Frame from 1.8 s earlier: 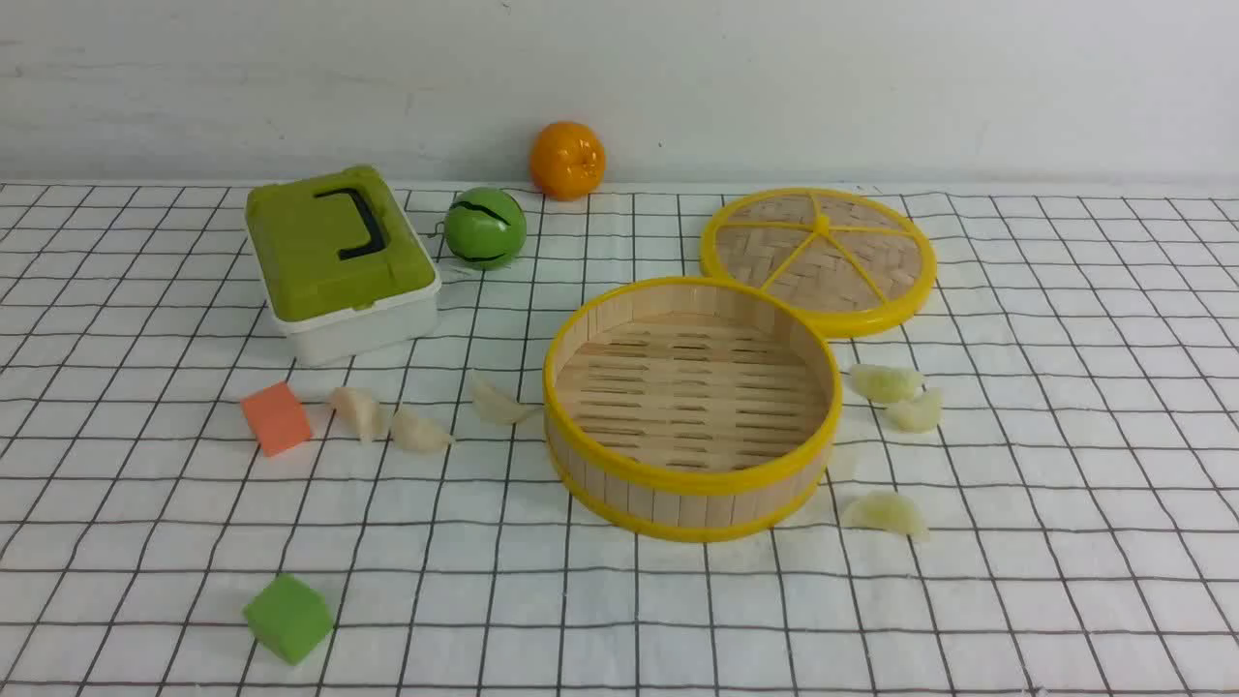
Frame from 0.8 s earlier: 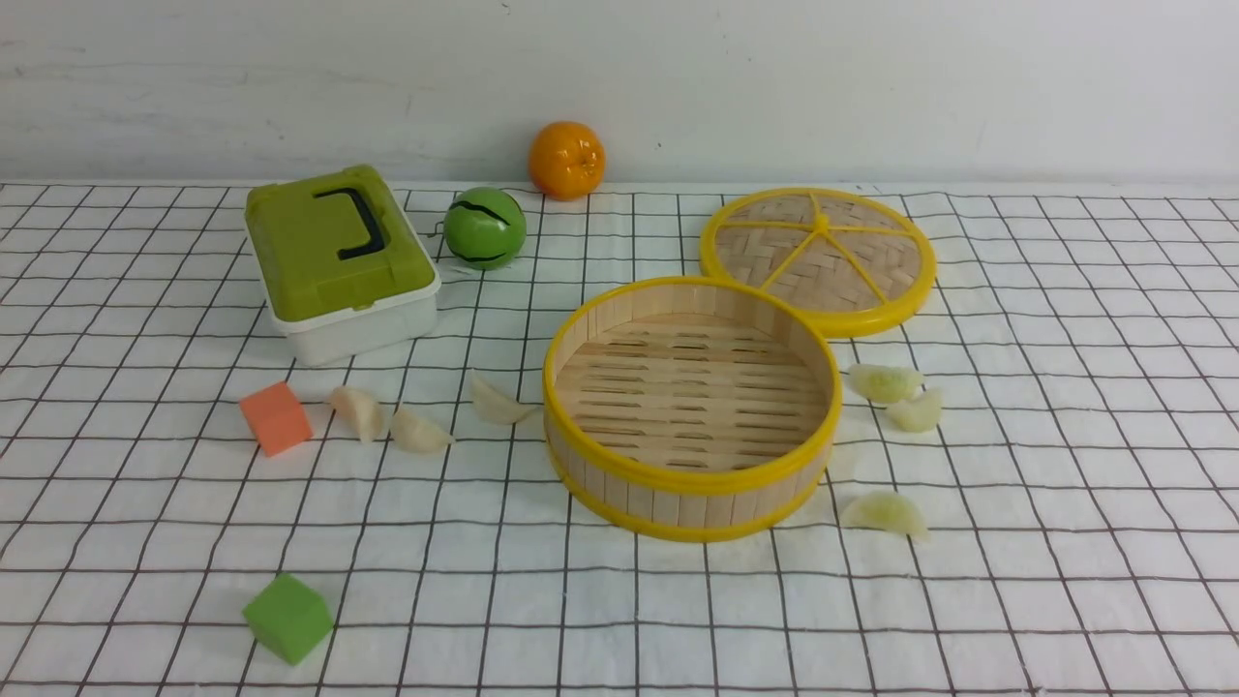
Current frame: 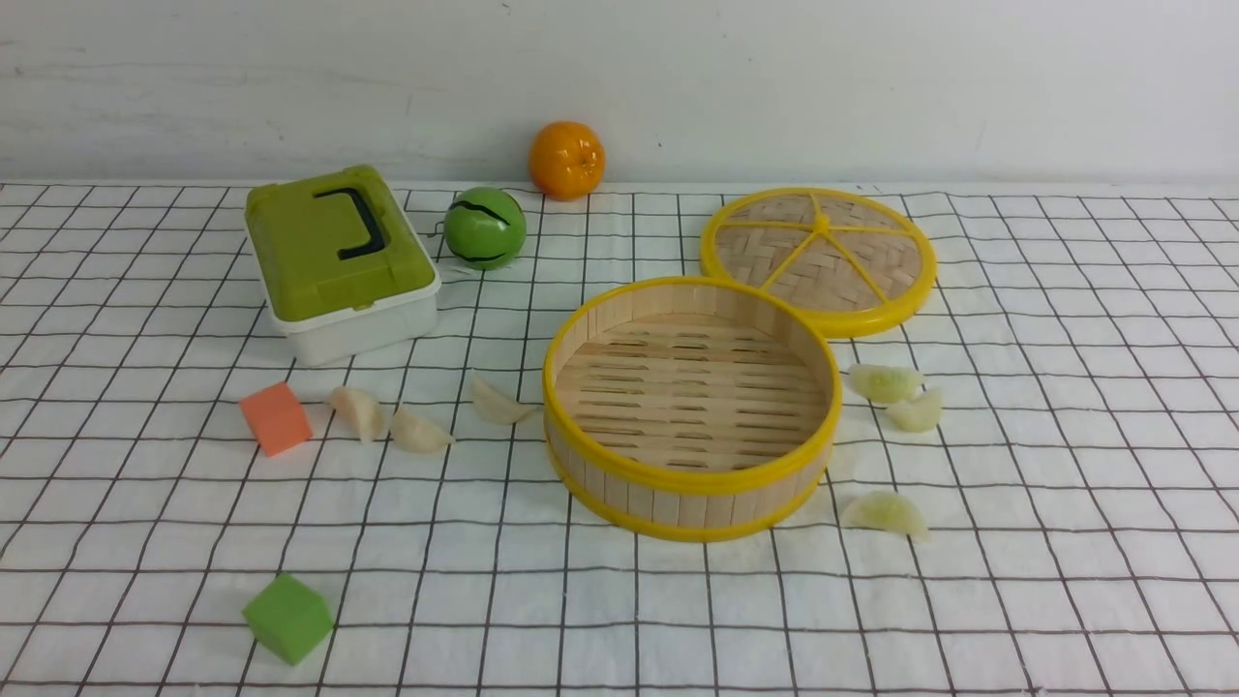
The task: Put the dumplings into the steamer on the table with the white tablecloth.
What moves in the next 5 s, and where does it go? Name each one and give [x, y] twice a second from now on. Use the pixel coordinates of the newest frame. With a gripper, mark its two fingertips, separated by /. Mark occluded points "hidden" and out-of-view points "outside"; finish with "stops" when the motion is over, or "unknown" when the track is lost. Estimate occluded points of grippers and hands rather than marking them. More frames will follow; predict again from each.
white dumpling: [356, 410] [356, 410] [356, 410] [356, 410] [356, 410] [356, 410] [356, 410] [360, 412] [440, 294] [583, 347] [649, 385]
robot's left gripper: outside outside/[3, 664] outside outside outside [279, 385]/[279, 385] [354, 374]/[399, 356] [343, 407]/[392, 386] [390, 304]/[422, 295] [652, 348]/[684, 343] [628, 363]/[692, 349]
robot's right gripper: outside outside outside outside outside outside [1229, 640]/[1234, 639] [1224, 607]/[1230, 607] [1224, 605]/[1232, 604] stops

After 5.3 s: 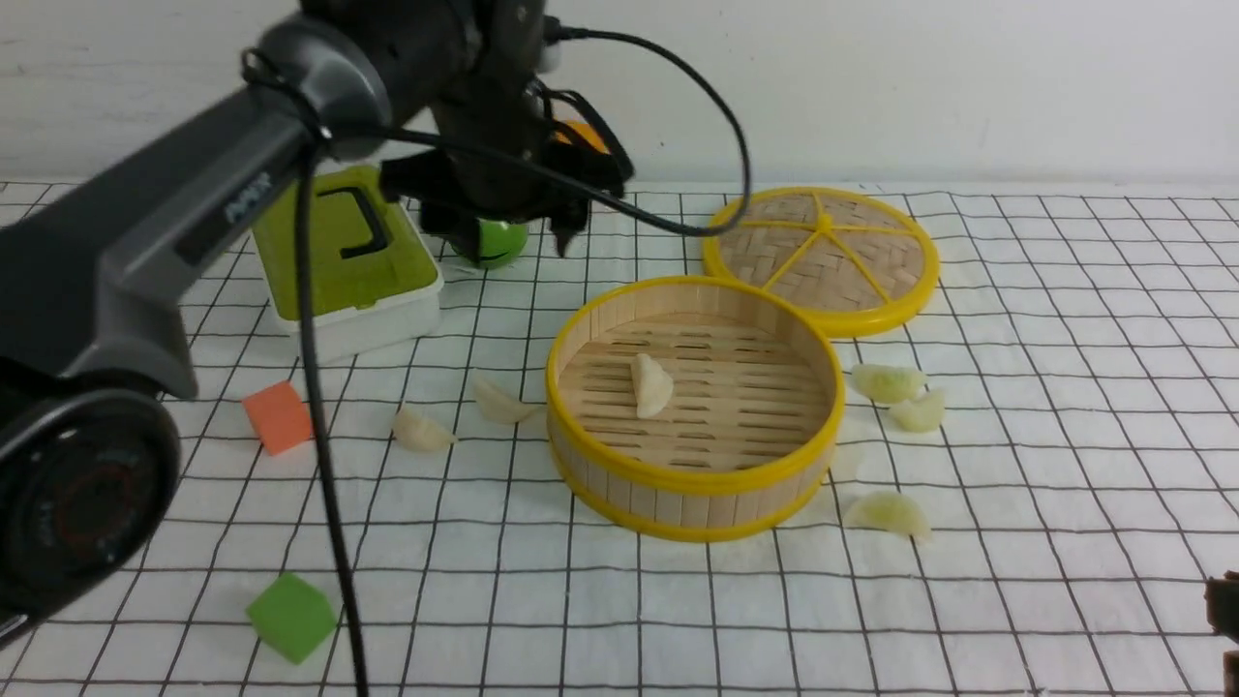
white dumpling: [420, 432] [420, 432] [468, 371] [548, 271] [716, 387] stops
robot's left gripper: [491, 241]/[568, 237] [395, 411]/[449, 394] [397, 444]/[425, 436] [549, 264]/[579, 259] [721, 378]/[749, 376] [689, 364]/[756, 358] [457, 232]/[514, 226] [466, 382]/[510, 370] [469, 395]/[511, 381] [469, 388]/[509, 372] [469, 378]/[508, 362]
robot's right gripper: [1217, 599]/[1230, 598] [1214, 599]/[1230, 597] [1212, 599]/[1230, 597] [1210, 599]/[1230, 597] [1205, 603]/[1225, 601] [1202, 602]/[1223, 600] [1202, 604]/[1223, 602] [1201, 611]/[1223, 609] [1199, 619]/[1222, 617] stops

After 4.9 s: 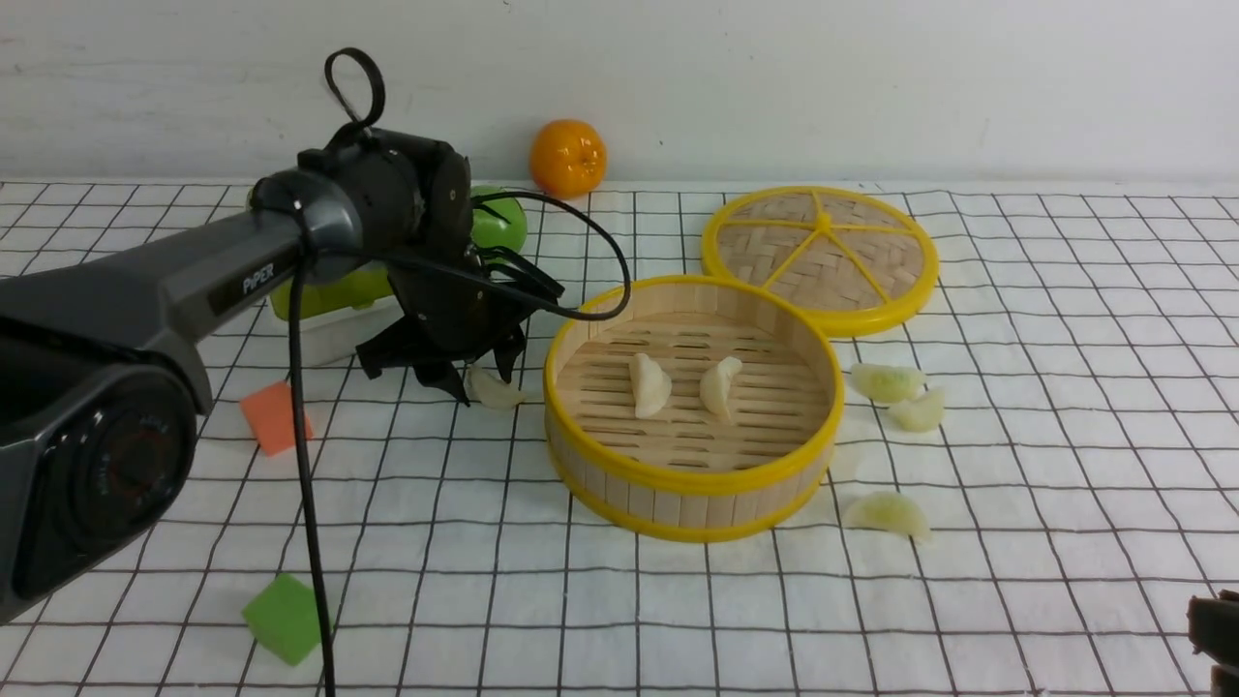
white dumpling: [492, 389] [482, 380] [495, 345] [666, 357] [758, 385] [774, 398] stops
pale green dumpling: [887, 515] [887, 515] [887, 515] [887, 515] [887, 515] [887, 515] [887, 515] [887, 515] [887, 515] [891, 516] [911, 493]
robot's left gripper: [471, 385]/[510, 368] [468, 366]/[474, 364] [457, 295]/[458, 295] [651, 294]/[651, 294] [812, 318]/[812, 318] [804, 352]/[814, 361] [799, 258]/[840, 294] [477, 47]/[477, 47] [54, 406]/[54, 406] outside outside
robot's right gripper: [1197, 620]/[1224, 618] [1195, 620]/[1225, 618] [1195, 620]/[1226, 617] [1195, 620]/[1226, 617] [1196, 612]/[1229, 609] [1193, 615]/[1229, 612] [1193, 613]/[1230, 610] [1090, 584]/[1136, 569] [951, 496]/[983, 453] [863, 519]/[878, 465] [869, 506]/[881, 489]

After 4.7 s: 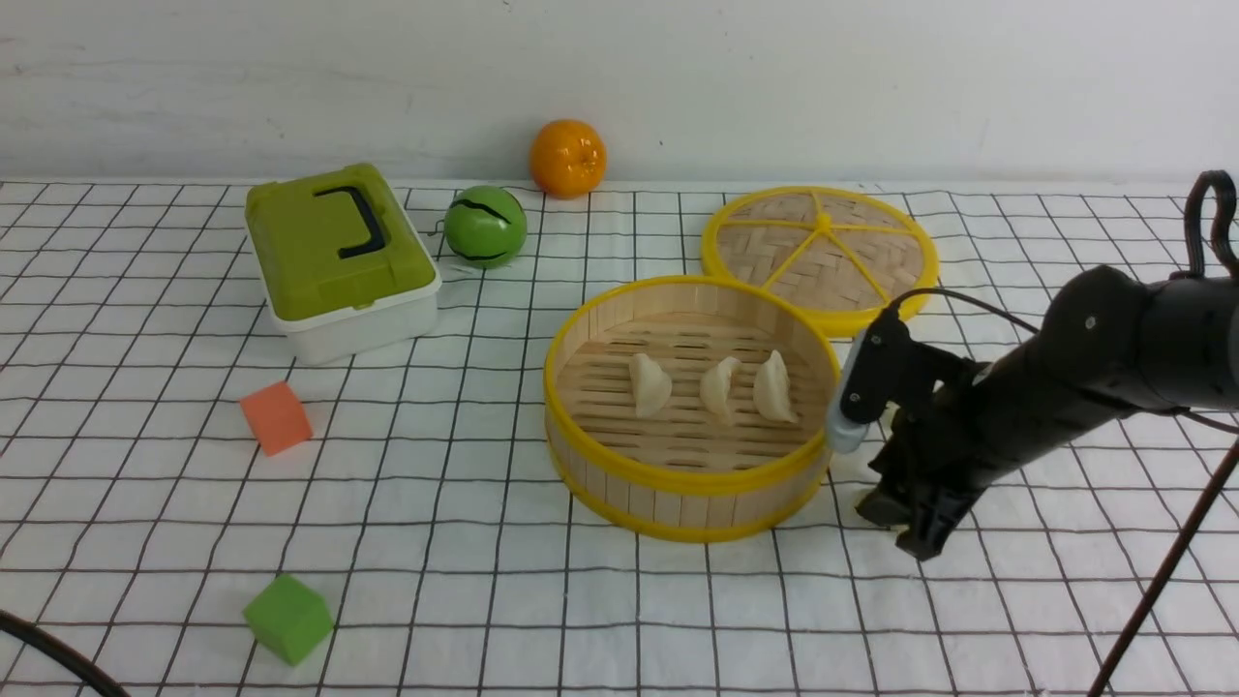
pale green dumpling: [892, 517] [923, 477] [769, 450] [645, 435] stops
pale green dumpling: [916, 410] [916, 410] [916, 410] [916, 410] [916, 410] [920, 408] [929, 401] [939, 394] [831, 411] [693, 434] [683, 430]
robot's left gripper: outside outside [58, 680]/[58, 680] [66, 674]/[67, 674] [69, 665]/[71, 665] [100, 656]/[103, 656] [94, 650]/[98, 650] [93, 650]/[99, 650] [94, 652]/[103, 652] [99, 658]/[110, 659] [98, 660]/[112, 661]
robot's right gripper: [866, 520]/[880, 477] [896, 494]/[907, 477] [727, 312]/[747, 302] [627, 416]/[649, 407] [709, 302]/[774, 278] [905, 376]/[946, 351] [887, 427]/[944, 419] [909, 427]/[941, 423] [758, 365]/[791, 365] [669, 425]/[702, 422] [653, 415]/[720, 408]

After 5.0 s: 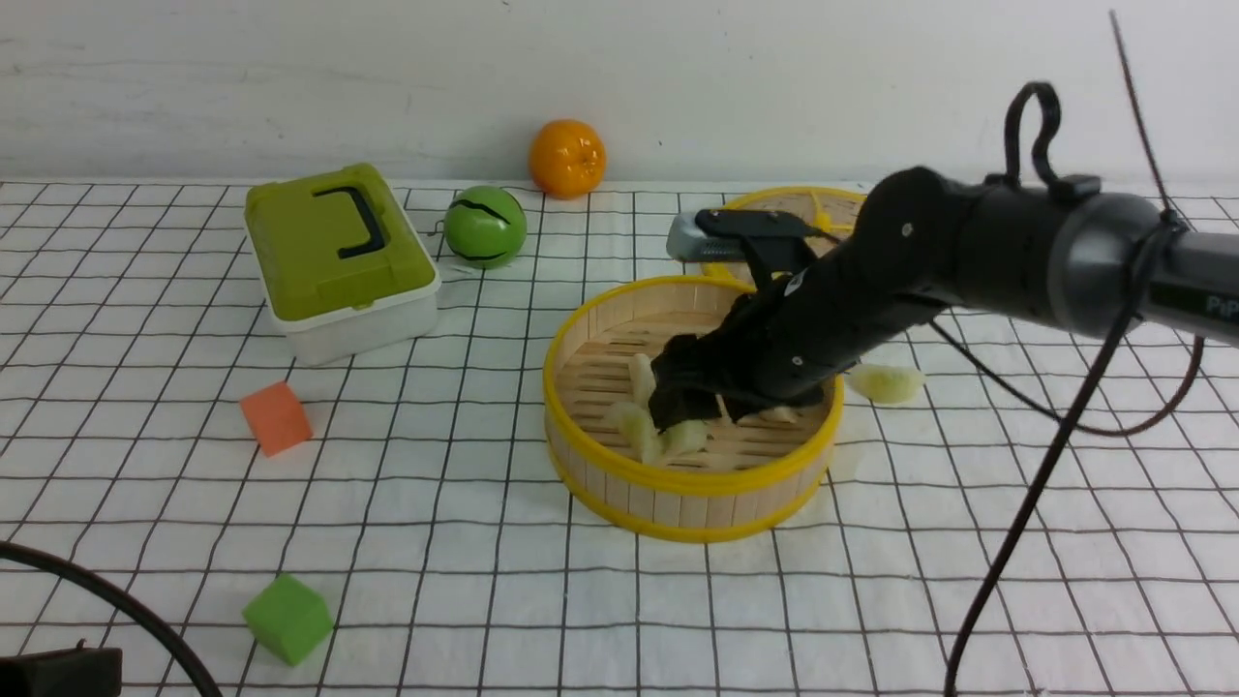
pale green dumpling: [885, 383] [885, 383] [889, 385] [911, 391] [823, 396] [763, 413] [741, 432] [730, 436] stops
robot's left gripper: [98, 660]/[112, 661] [101, 651]/[116, 652] [97, 655]/[114, 656] [107, 662]/[125, 663] [108, 663]/[127, 664] [61, 636]/[84, 637] [54, 638]/[78, 639] [50, 647]/[76, 649] stops
robot's right gripper: [653, 415]/[720, 408] [865, 308]/[930, 295] [871, 359]/[913, 326] [882, 401]/[900, 388] [850, 317]/[877, 317] [726, 426]/[753, 424] [707, 423]/[746, 424] [808, 219]/[857, 215] outside outside outside

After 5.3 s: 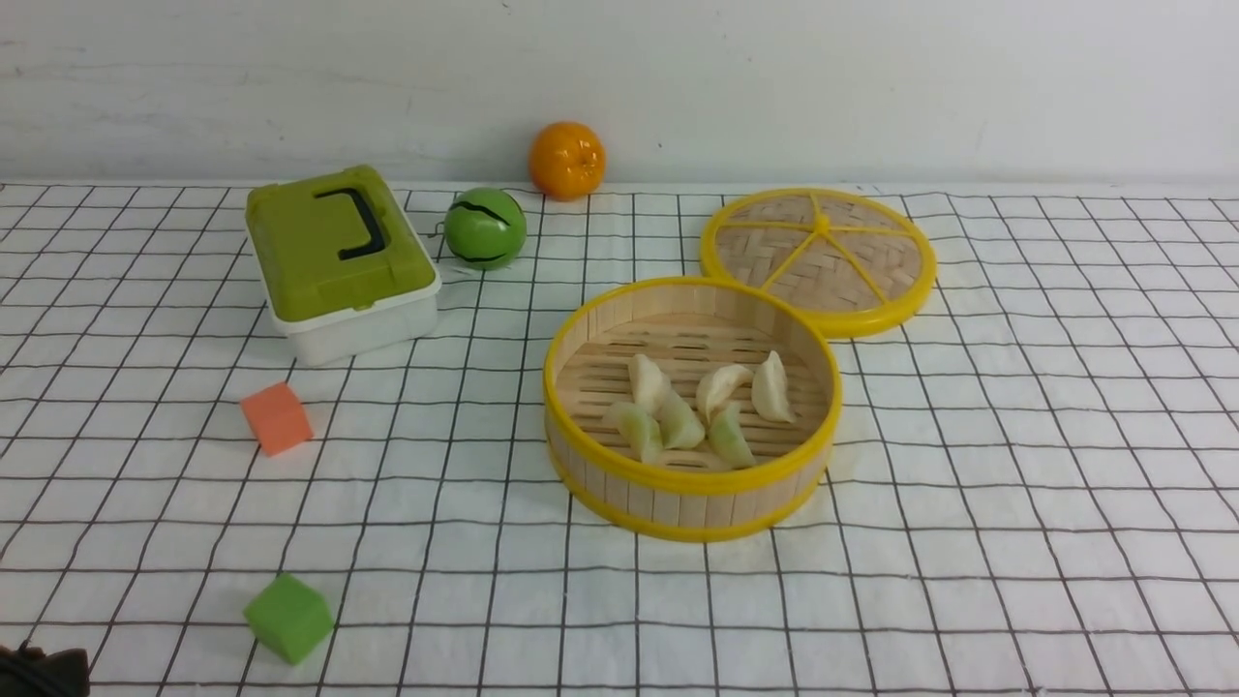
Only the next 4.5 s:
robot's left gripper: [42, 660]/[77, 661] [39, 664]/[78, 666] [37, 665]/[79, 668] [40, 680]/[81, 682] outside outside stops

